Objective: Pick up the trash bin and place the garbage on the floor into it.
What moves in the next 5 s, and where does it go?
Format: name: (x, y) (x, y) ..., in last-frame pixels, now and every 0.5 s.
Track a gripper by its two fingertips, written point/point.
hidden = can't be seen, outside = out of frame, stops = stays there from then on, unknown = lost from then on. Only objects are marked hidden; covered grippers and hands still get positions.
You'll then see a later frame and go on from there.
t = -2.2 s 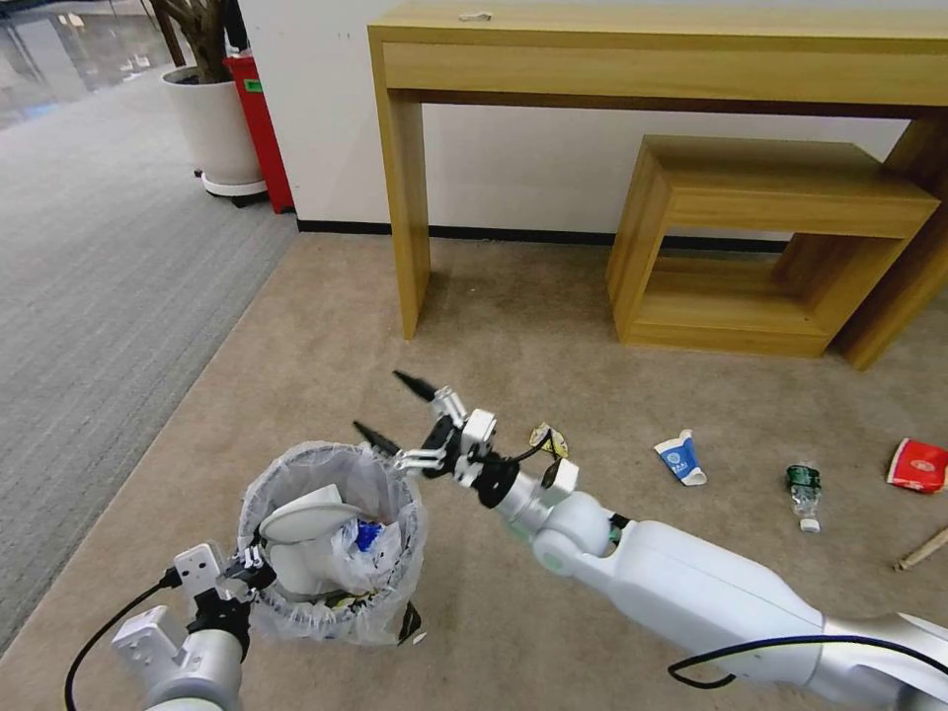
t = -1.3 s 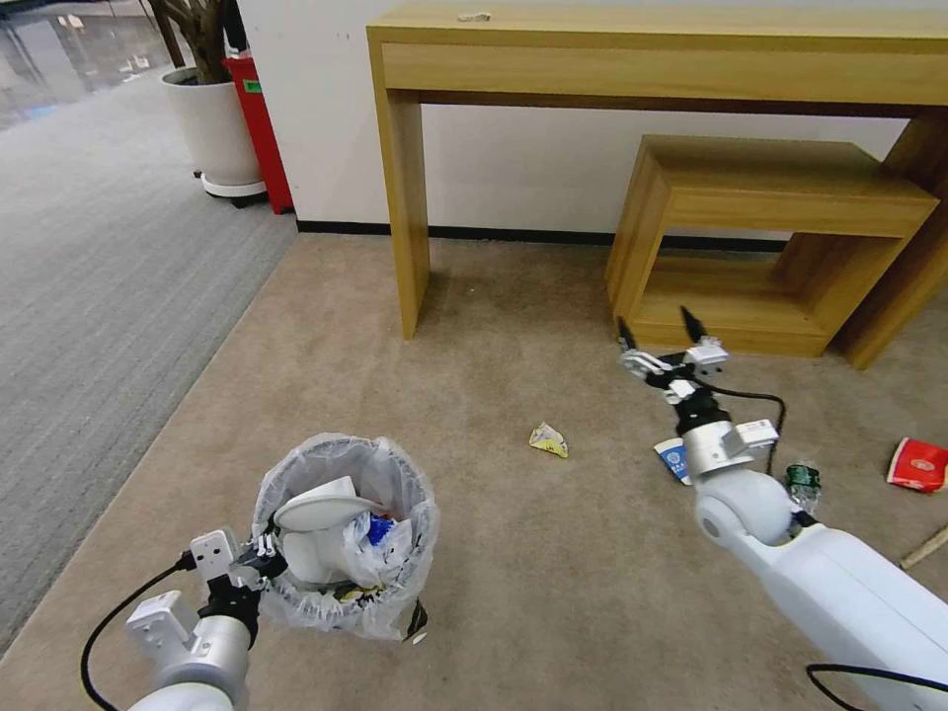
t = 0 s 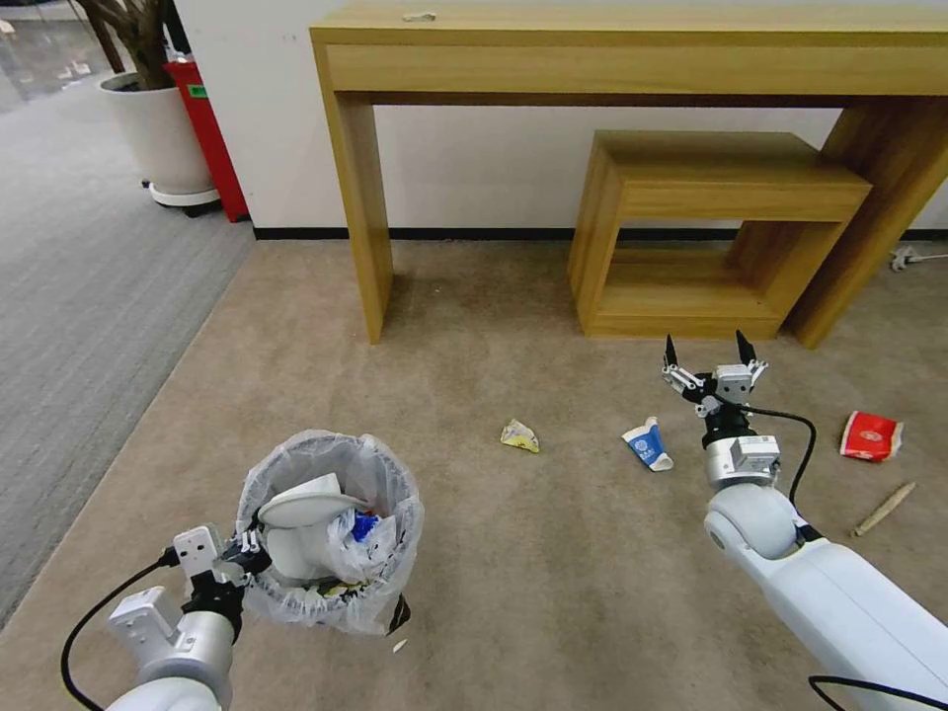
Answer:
crumpled yellow wrapper: (520, 437) (515, 438) (513, 449) (517, 478) (519, 498) (520, 518) stops
crushed blue paper cup: (647, 446) (643, 446) (644, 457) (655, 487) (661, 508) (668, 529) hidden hidden (671, 536) stops
robot's left gripper: (262, 514)/(262, 514) (257, 512)/(258, 511) (258, 516)/(259, 515) (259, 516)/(260, 515) (259, 517)/(259, 517) (260, 520)/(260, 519) (259, 520)/(260, 519) (268, 518)/(269, 518) (276, 519)/(276, 519) (278, 521)/(279, 521) (276, 528)/(277, 528)
robot's right gripper: (739, 334)/(670, 338) (739, 332)/(670, 338) (736, 333)/(668, 339) (730, 335)/(664, 340) (721, 339)/(657, 345) (716, 341)/(652, 347) (678, 389)/(620, 392) (620, 481)/(572, 491) (613, 520)/(571, 542) (602, 502)/(576, 547) (583, 506)/(559, 549)

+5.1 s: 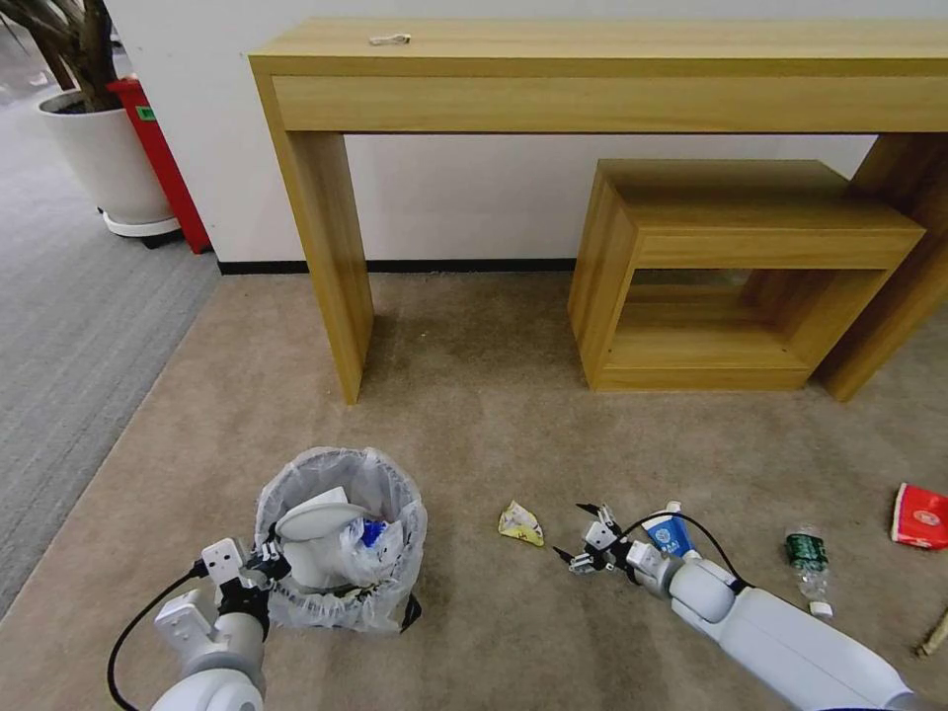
crumpled yellow wrapper: (520, 524) (520, 524) (520, 524) (520, 524) (519, 523) (516, 522) (514, 520) (518, 499) (522, 477) (526, 456) (470, 403)
robot's right gripper: (579, 506)/(555, 549) (568, 501)/(544, 543) (543, 504)/(521, 545) (514, 512)/(493, 551) (523, 517)/(503, 552) (556, 511)/(535, 544) (533, 510)/(516, 537) (519, 521)/(512, 532) (520, 523)/(520, 524) (534, 467)/(534, 467) (484, 419)/(484, 420)

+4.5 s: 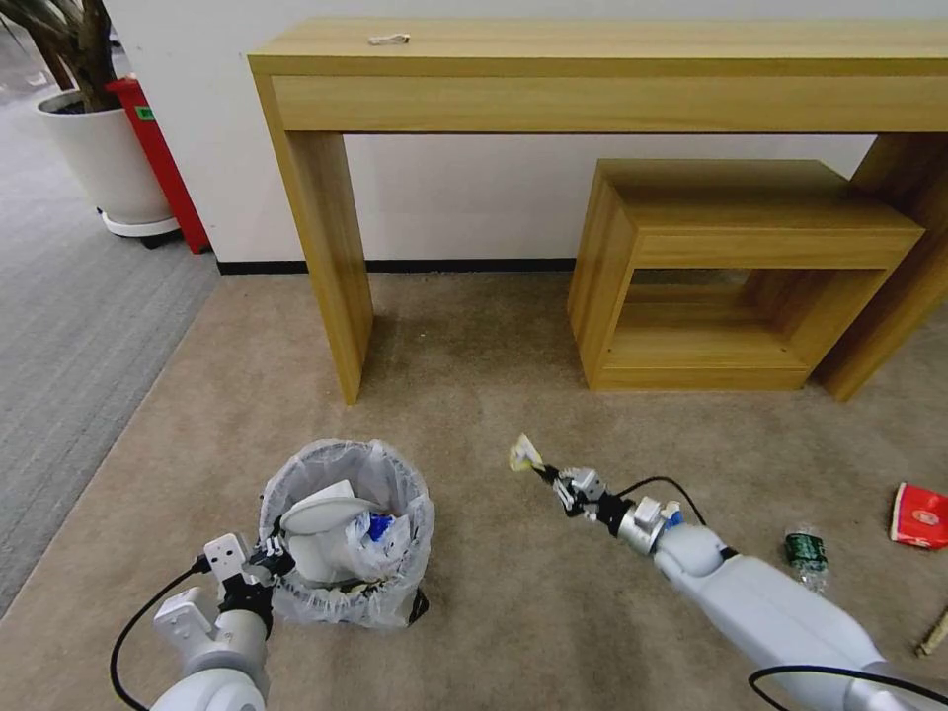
crumpled yellow wrapper: (526, 456) (470, 403) (406, 468) (383, 493) (380, 492) (380, 490) (379, 499) (375, 507) stops
crushed blue paper cup: (671, 536) (671, 536) (671, 536) (671, 536) (671, 536) (671, 536) (671, 536) (671, 536) (670, 536) (664, 534) (648, 527)
robot's right gripper: (534, 467)/(534, 467) (484, 419)/(484, 420) (419, 488)/(419, 488) (396, 504)/(396, 505) (394, 504)/(394, 504) (397, 489)/(388, 513) (411, 451)/(389, 510) (466, 372)/(426, 417) (614, 339)/(559, 359) (707, 347)/(643, 355) (720, 360)/(655, 363)

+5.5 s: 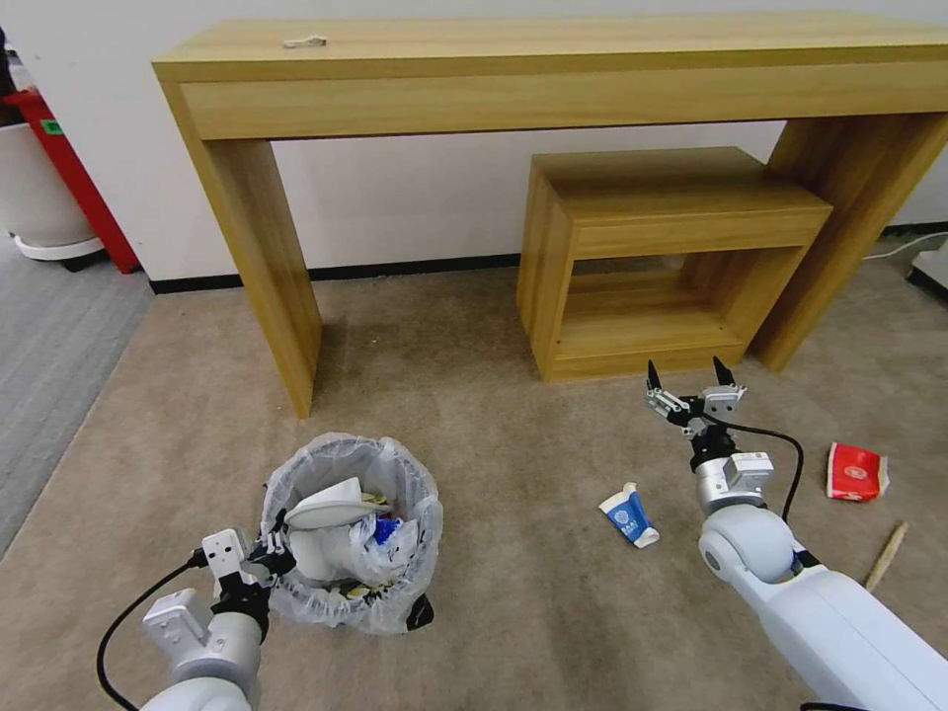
crushed blue paper cup: (628, 517) (611, 510) (590, 502) (566, 496) (539, 490) (528, 489) (526, 492) (525, 502) (528, 523) (530, 541) (530, 541)
robot's right gripper: (716, 360)/(651, 363) (711, 357)/(646, 360) (713, 352)/(648, 356) (713, 352)/(649, 357) (708, 353)/(646, 358) (704, 353)/(640, 359) (707, 353)/(643, 360) (713, 355)/(649, 362) (711, 354)/(647, 361) (691, 360)/(630, 376) (632, 471)/(590, 499)

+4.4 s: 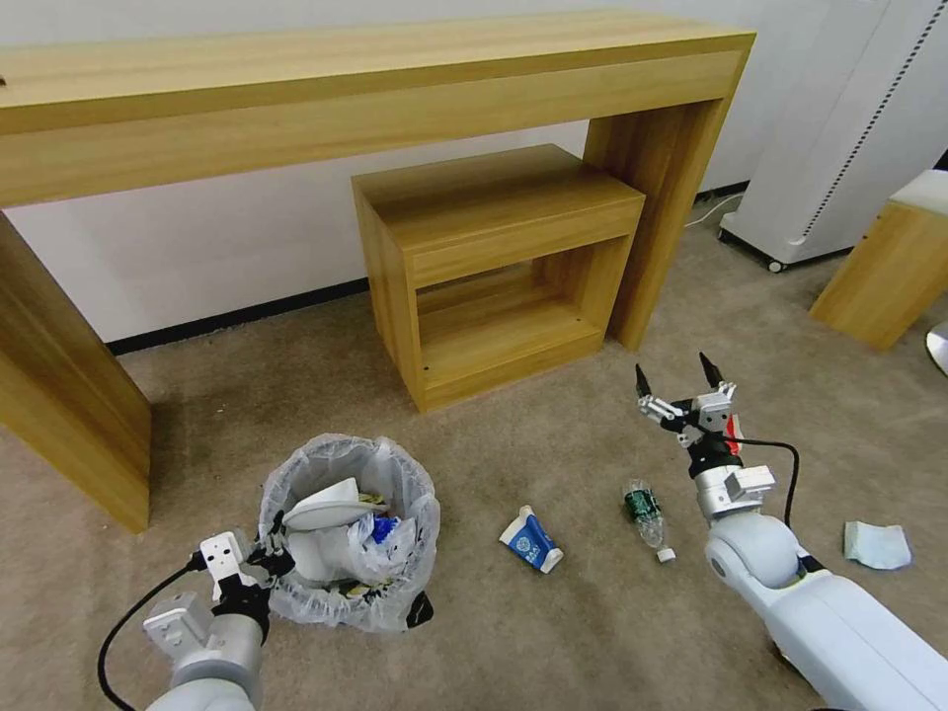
crushed blue paper cup: (530, 541) (530, 541) (529, 540) (524, 538) (517, 535) (517, 535) (518, 535) (524, 535) (530, 502) (521, 446) (451, 418)
robot's right gripper: (704, 356)/(640, 366) (639, 444)/(595, 472) (606, 523)/(568, 551) (580, 533)/(543, 564) (562, 528)/(525, 560) (560, 522)/(521, 550) (545, 527)/(504, 549) (533, 526)/(511, 537) (546, 533)/(546, 533) (543, 446)/(543, 446) (466, 403)/(466, 403)

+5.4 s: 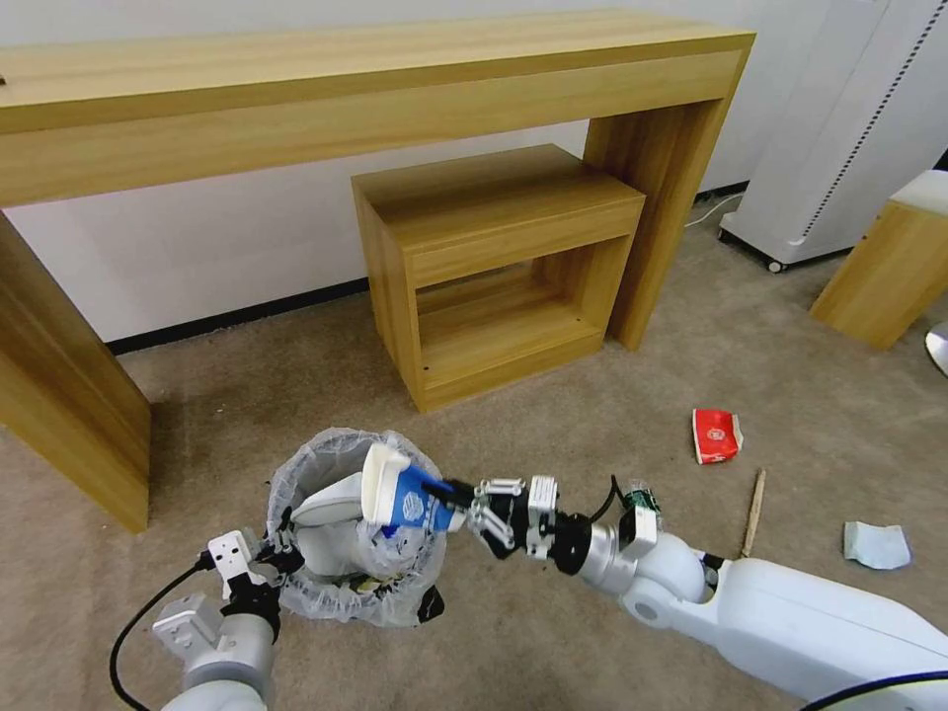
trash bin with white liner: (358, 527) (370, 531) (383, 539) (387, 540) (389, 540) (387, 544) stops
crushed blue paper cup: (410, 492) (404, 528) (391, 539) (393, 543) (395, 547) (391, 555) (387, 564) stops
robot's left gripper: (291, 514)/(291, 514) (304, 514)/(305, 513) (314, 518)/(315, 518) (322, 521)/(323, 520) (330, 522)/(331, 521) (324, 529)/(325, 529) (321, 531)/(321, 531) stops
robot's right gripper: (430, 477)/(430, 477) (420, 523)/(420, 523) (405, 538)/(405, 538) (409, 529)/(405, 542) (420, 504)/(403, 555) (440, 460)/(411, 526) (542, 368)/(494, 400) (645, 358)/(586, 370) (724, 364)/(655, 370) (716, 362)/(648, 369) (712, 362)/(645, 370)

